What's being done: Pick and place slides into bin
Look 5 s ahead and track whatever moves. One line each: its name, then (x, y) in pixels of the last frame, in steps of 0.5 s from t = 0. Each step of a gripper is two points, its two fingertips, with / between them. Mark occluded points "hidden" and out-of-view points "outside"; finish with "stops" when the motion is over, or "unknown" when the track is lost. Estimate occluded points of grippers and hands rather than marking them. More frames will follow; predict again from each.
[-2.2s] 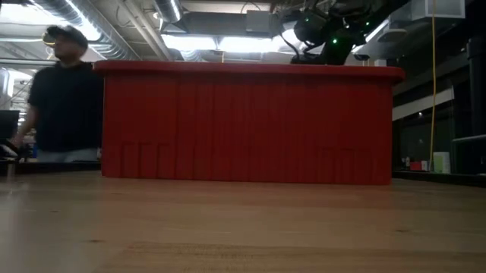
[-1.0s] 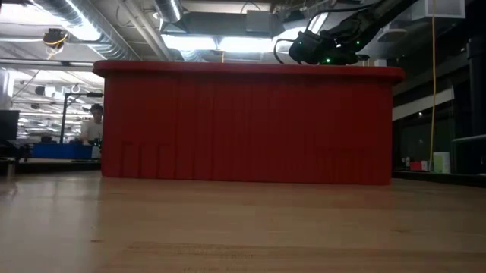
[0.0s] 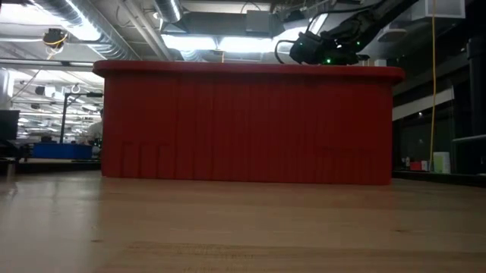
robot's left gripper: outside outside outside outside outside outside outside outside outside (113, 7)/(113, 7) (115, 15)/(115, 15)
robot's right gripper: (307, 124)/(307, 124) (307, 127)/(307, 127) (306, 142)/(306, 142) (304, 143)/(305, 141) (300, 144)/(304, 139) (299, 132)/(303, 127) (300, 105)/(300, 105) (281, 66)/(281, 66) (279, 43)/(279, 43) (259, 48)/(259, 48) (273, 20)/(273, 20)

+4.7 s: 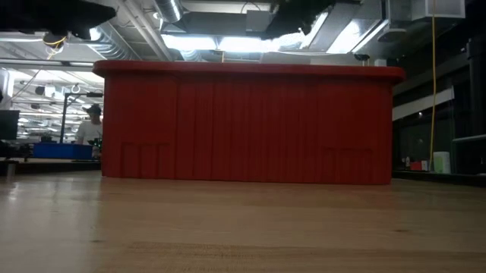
robot's left gripper: (114, 12)/(114, 12) (110, 9)/(110, 9) (119, 18)/(119, 18) (125, 30)/(125, 30) (127, 41)/(127, 41) stops
robot's right gripper: (260, 39)/(260, 39) (287, 24)/(287, 24) (293, 30)/(293, 30) (293, 30)/(293, 30) (293, 29)/(293, 30) (319, 4)/(319, 4) outside (390, 6)/(390, 6) (398, 6)/(395, 8) outside (422, 8)/(419, 10)

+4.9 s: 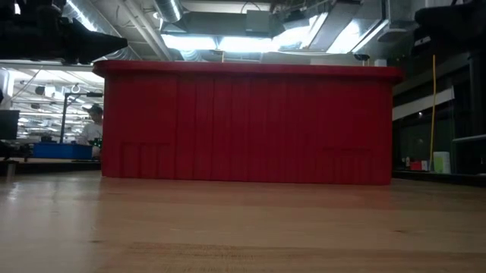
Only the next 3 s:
robot's right gripper: (422, 11)/(419, 12) outside/(421, 0) (419, 11)/(416, 13) (414, 17)/(411, 19) stops

